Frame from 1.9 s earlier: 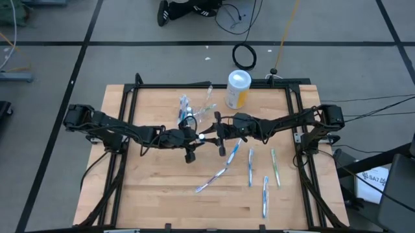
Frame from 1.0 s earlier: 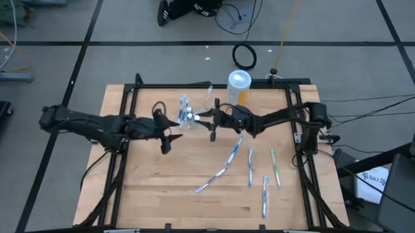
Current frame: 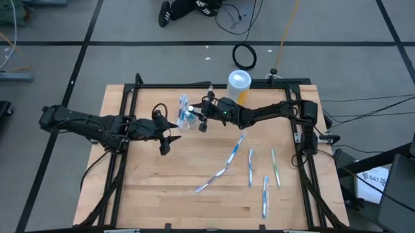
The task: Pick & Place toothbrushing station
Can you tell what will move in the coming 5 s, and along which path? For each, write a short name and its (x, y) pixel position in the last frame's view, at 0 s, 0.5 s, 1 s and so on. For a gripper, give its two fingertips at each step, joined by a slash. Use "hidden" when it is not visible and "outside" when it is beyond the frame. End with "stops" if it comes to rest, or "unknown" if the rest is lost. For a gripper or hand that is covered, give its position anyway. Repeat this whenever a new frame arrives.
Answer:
robot's right gripper: (189, 110)/(190, 106) (192, 111)/(193, 107) (195, 112)/(196, 108) (197, 114)/(199, 109) (197, 115)/(199, 108) (222, 143)/(222, 136) (236, 149)/(238, 144) (239, 139)/(243, 136) (236, 139)/(241, 137) (234, 138)/(239, 136) (233, 137)/(236, 136)

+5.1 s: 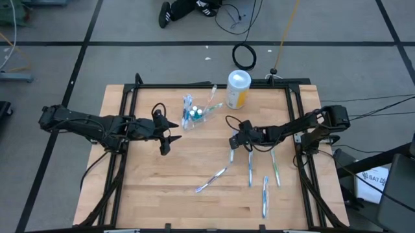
blue wrapped toothbrush: (233, 146) (226, 139) (212, 107) (208, 99) (206, 100) (205, 104) (205, 108) (205, 110) stops
robot's left gripper: (179, 126)/(182, 136) (179, 126)/(182, 136) (180, 125)/(183, 135) (181, 124)/(184, 135) (183, 122)/(185, 133) (182, 123)/(184, 134) (182, 123)/(184, 134) (182, 124)/(184, 134) (182, 124)/(184, 134) (185, 129)/(187, 139) (202, 157)/(202, 167)
robot's right gripper: (234, 137)/(235, 136) (223, 131)/(223, 131) (213, 104)/(213, 104) (212, 90)/(212, 90) (205, 90)/(205, 90) (205, 97)/(205, 97) (204, 101)/(204, 101) (207, 103)/(207, 103) (205, 109)/(207, 106) (214, 114)/(219, 108) (224, 137)/(226, 130)

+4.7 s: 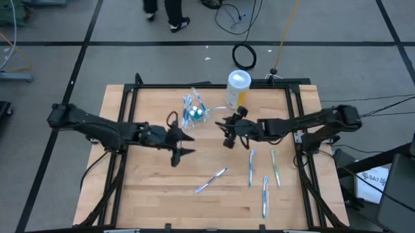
small white-capped mouthwash bottle: (199, 114) (199, 114) (199, 114) (199, 114) (199, 114) (199, 114) (199, 114) (199, 114) (199, 114) (201, 113) (208, 109)
clear plastic cup: (194, 119) (194, 119) (194, 119) (194, 119) (194, 119) (194, 119) (194, 119) (194, 119) (194, 119) (197, 116) (203, 111)
blue wrapped toothbrush: (204, 111) (204, 111) (204, 111) (204, 111) (204, 111) (204, 111) (204, 111) (204, 111) (204, 111) (207, 107) (213, 100)
purple wrapped toothbrush: (211, 180) (211, 180) (211, 180) (211, 180) (207, 183) (184, 153) (178, 137) (179, 130) (179, 127) (183, 118) (191, 104)
robot's left gripper: (194, 139)/(195, 150) (202, 166)/(203, 176) (201, 185)/(204, 194) (197, 186)/(200, 194) (196, 189)/(196, 190) (183, 157)/(183, 157) (170, 135)/(171, 135) (169, 138)/(170, 138) (169, 127)/(170, 127) (172, 122)/(173, 121) (181, 108)/(183, 107)
robot's right gripper: (220, 126)/(223, 119) (223, 137)/(225, 129) (223, 137)/(225, 131) (222, 142)/(224, 135) (222, 142)/(224, 135) (222, 142)/(224, 135) (222, 139)/(223, 131) (221, 135)/(222, 128) stops

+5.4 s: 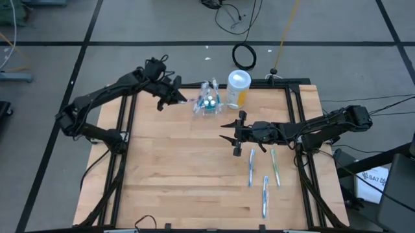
purple wrapped toothbrush: (194, 100) (197, 106) (198, 100) (198, 104) (197, 111) (198, 118) (199, 119) (199, 119) (200, 124) (207, 125) (211, 126)
robot's left gripper: (185, 103)/(186, 101) (189, 107)/(190, 105) (191, 100)/(192, 98) (191, 105)/(192, 103) (189, 116)/(190, 115) (192, 123)/(193, 122) (193, 122)/(193, 122) (193, 121)/(193, 121) (193, 112)/(195, 116) (190, 107)/(191, 115) (194, 113)/(194, 121)
robot's right gripper: (220, 135)/(221, 127) (220, 134)/(221, 126) (220, 131)/(222, 124) (220, 130)/(221, 122) (205, 122)/(207, 114) (199, 119)/(201, 112) (200, 116)/(200, 115) (200, 116)/(200, 116) (201, 121)/(201, 121) (201, 131)/(201, 131) (209, 126)/(209, 126)

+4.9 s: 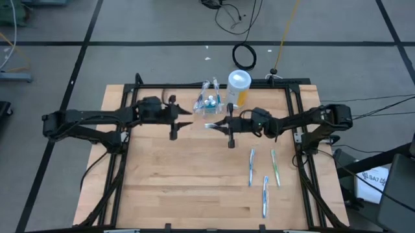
purple wrapped toothbrush: (213, 126) (206, 126) (199, 126) (196, 125) (197, 124) (194, 112) (193, 105) (195, 106) (197, 110) stops
robot's left gripper: (192, 114)/(192, 123) (198, 122)/(197, 130) (198, 122)/(198, 131) (198, 124)/(198, 128) (198, 123)/(198, 124) (196, 113)/(196, 113) (191, 93)/(192, 93) (192, 97)/(193, 98) (195, 102)/(196, 103) (194, 104)/(195, 105) (192, 103)/(195, 107)
robot's right gripper: (210, 126)/(210, 125) (204, 126)/(204, 126) (195, 127)/(195, 127) (195, 128)/(195, 127) (195, 129)/(195, 127) (210, 127)/(210, 121) (215, 128)/(215, 123) stops

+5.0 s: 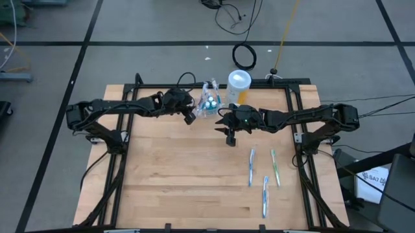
blue wrapped toothbrush: (250, 167) (250, 167) (250, 167) (251, 166) (249, 162) (239, 148) (226, 129) (222, 106) (216, 93) stops
robot's left gripper: (192, 103)/(195, 107) (188, 106)/(192, 112) (191, 119)/(193, 125) (191, 120)/(194, 127) (193, 119)/(195, 126) (193, 119)/(195, 126) (195, 118)/(197, 125) (196, 116)/(198, 124) (195, 105)/(198, 113) (192, 108)/(195, 115) (192, 109)/(196, 115)
robot's right gripper: (215, 129)/(216, 124) (221, 138)/(222, 134) (233, 159)/(234, 155) (254, 162)/(257, 160) (248, 160)/(251, 158) (240, 161)/(241, 160) (218, 131)/(218, 131) (222, 102)/(222, 102) (215, 93)/(216, 92) (216, 93)/(216, 92) (218, 88)/(218, 88)

